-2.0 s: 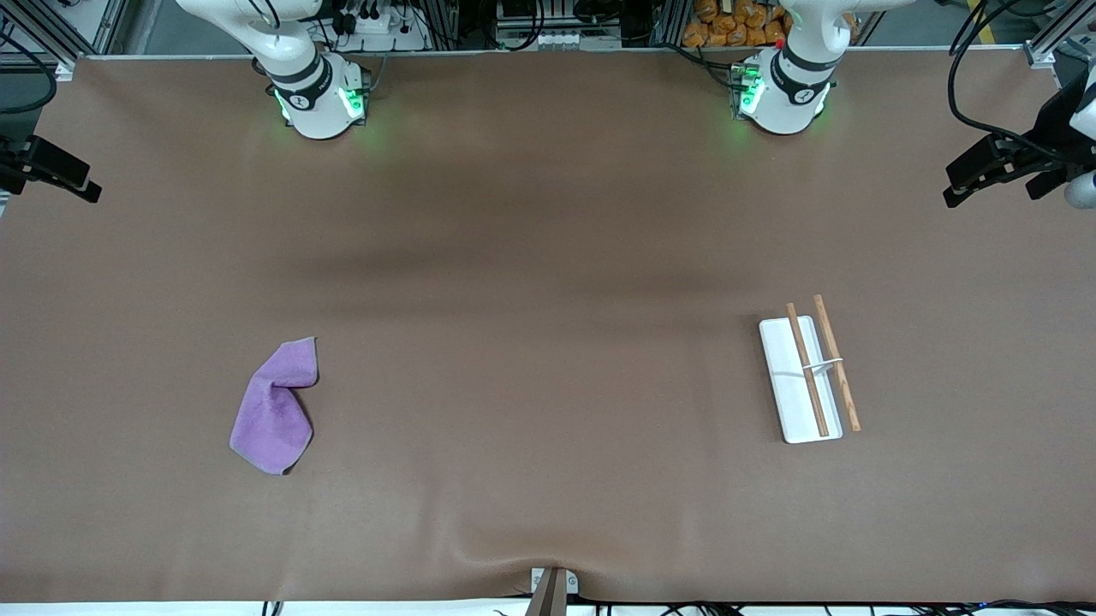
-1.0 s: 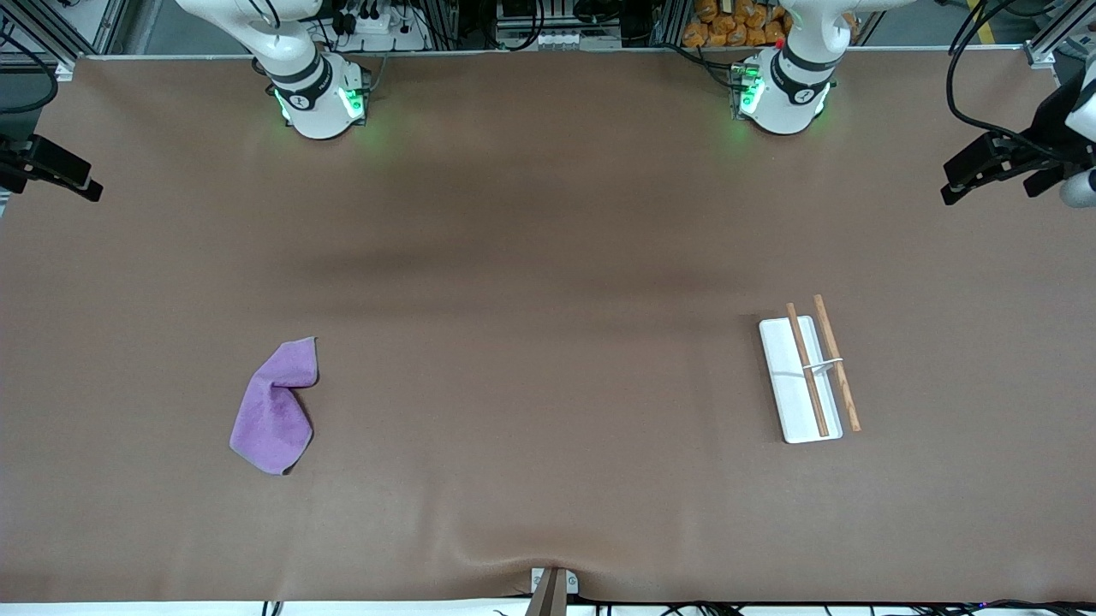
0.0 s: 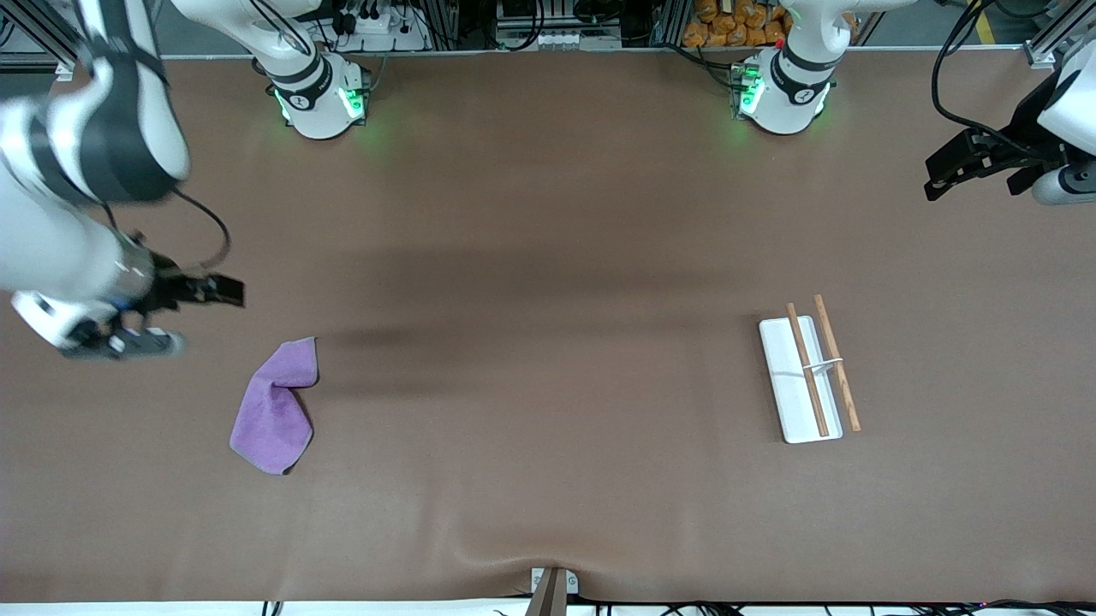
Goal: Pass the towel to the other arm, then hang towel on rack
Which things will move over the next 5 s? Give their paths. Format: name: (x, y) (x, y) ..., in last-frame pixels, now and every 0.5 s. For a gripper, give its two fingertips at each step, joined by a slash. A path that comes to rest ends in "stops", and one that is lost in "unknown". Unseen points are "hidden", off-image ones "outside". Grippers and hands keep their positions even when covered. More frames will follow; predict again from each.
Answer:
purple towel: (276, 409) (276, 409) (276, 409) (276, 409) (276, 409) (276, 409) (281, 411) (313, 404) (390, 398) (491, 360) (573, 344)
robot's left gripper: (931, 195)/(1006, 189) (932, 196)/(1008, 189) (934, 198)/(1010, 192) (934, 198)/(1010, 192) (931, 199)/(1006, 193) (925, 199)/(999, 193) (923, 199)/(998, 194) (924, 199)/(998, 193) (925, 199)/(999, 193) (921, 203)/(994, 195) (866, 239)/(922, 224)
robot's right gripper: (181, 306)/(241, 303) (251, 349)/(302, 343) (262, 385)/(312, 370) (251, 405)/(299, 386) (249, 410)/(296, 389) (257, 405)/(282, 394) (275, 402)/(276, 401) (283, 402)/(284, 401) (360, 382)/(362, 381) (471, 345)/(472, 344) (558, 330)/(559, 329)

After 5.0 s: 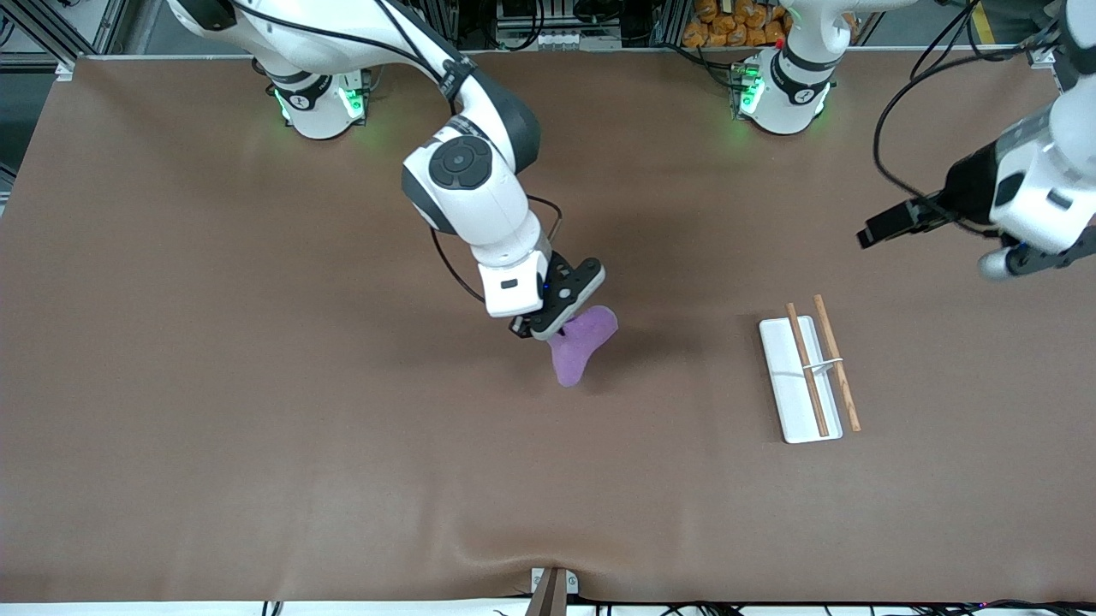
purple towel: (581, 342) (612, 321) (638, 304) (640, 303) (641, 303) (639, 303) (637, 301) (635, 302) (634, 304) (641, 306) (664, 320)
robot's left gripper: (861, 243)/(915, 227) (785, 292)/(823, 258) (724, 323)/(757, 284) (683, 321)/(709, 276) (670, 310)/(693, 267) (658, 310)/(677, 266) (654, 307)/(668, 271) (652, 305)/(662, 276) (652, 296)/(655, 286) (658, 301)/(658, 300) (710, 318)/(711, 317)
robot's right gripper: (562, 330)/(563, 330) (628, 293)/(629, 292) (632, 290)/(634, 289) stops

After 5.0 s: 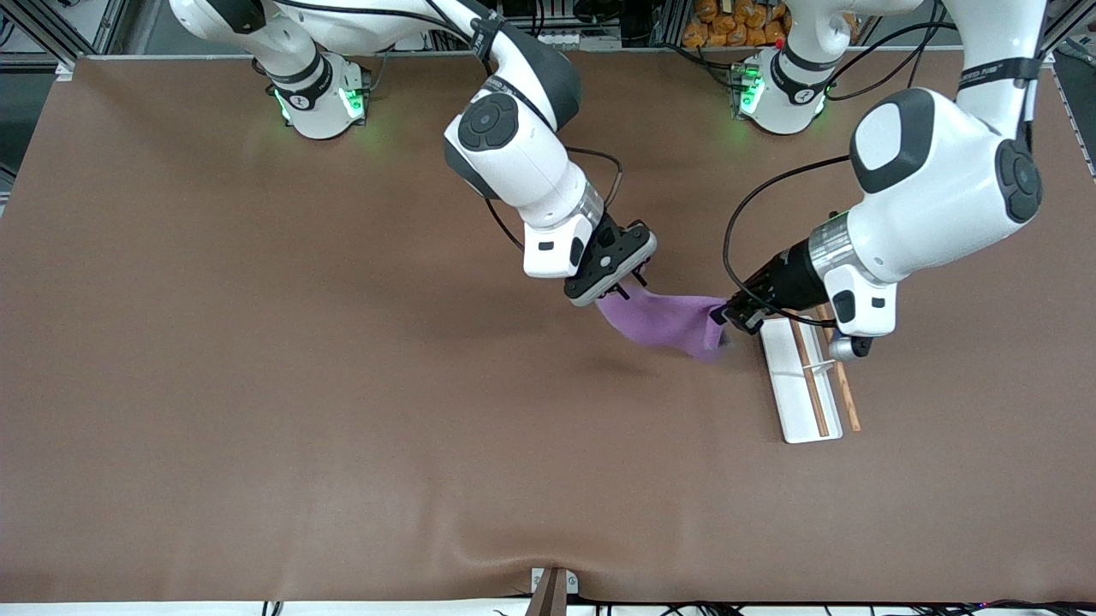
purple towel: (666, 322) (732, 338) (758, 344) (776, 343) (777, 353) (769, 359) (766, 361) (744, 366) (757, 373) (799, 382) (814, 376)
robot's left gripper: (714, 318)/(715, 317) (765, 314)/(766, 314) (792, 327)/(793, 327) (818, 336)/(819, 336) (826, 344)/(828, 344) (813, 347)/(815, 348) (799, 354)/(801, 355) (783, 358)/(784, 359) (794, 366)/(795, 367) (856, 369)/(857, 370) (887, 358)/(889, 359)
robot's right gripper: (628, 294)/(641, 283) (605, 306)/(652, 269) (572, 332)/(622, 297) (386, 332)/(443, 306) (148, 298)/(206, 279) (53, 215)/(118, 215) (31, 194)/(100, 201) (29, 190)/(97, 199) (16, 198)/(85, 207) stops

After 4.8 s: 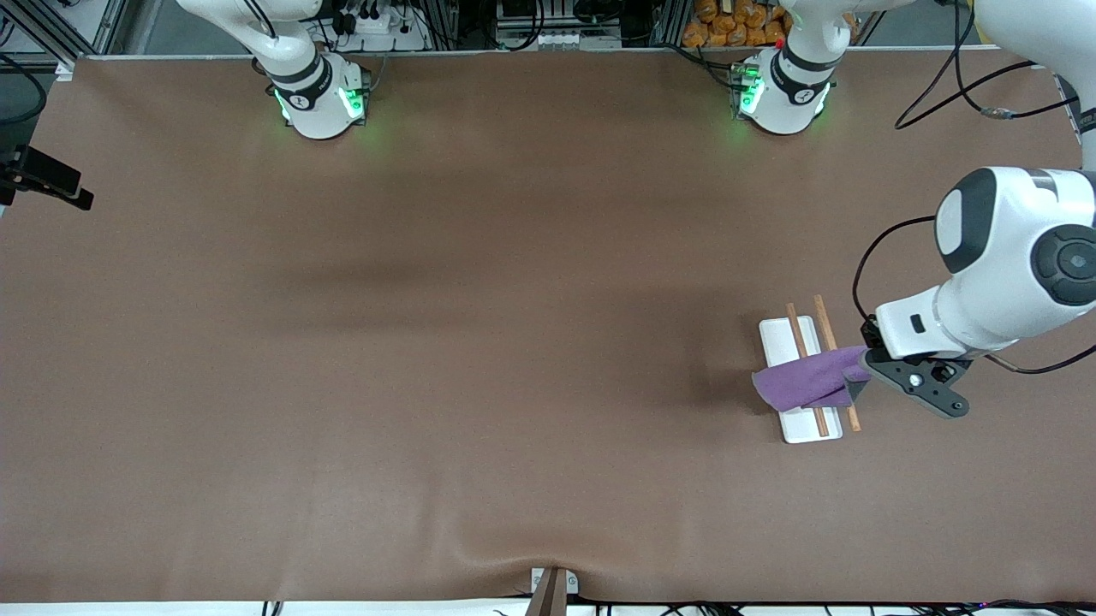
robot's left gripper: (878, 364)/(879, 364) (887, 349)/(888, 350) (899, 345)/(900, 346) (900, 339)/(920, 350) (907, 333)/(961, 360) (939, 326)/(1007, 344) (926, 317)/(994, 316) (938, 286)/(1006, 276) (954, 239)/(1028, 231) (958, 215)/(1035, 208) (959, 188)/(1036, 181)

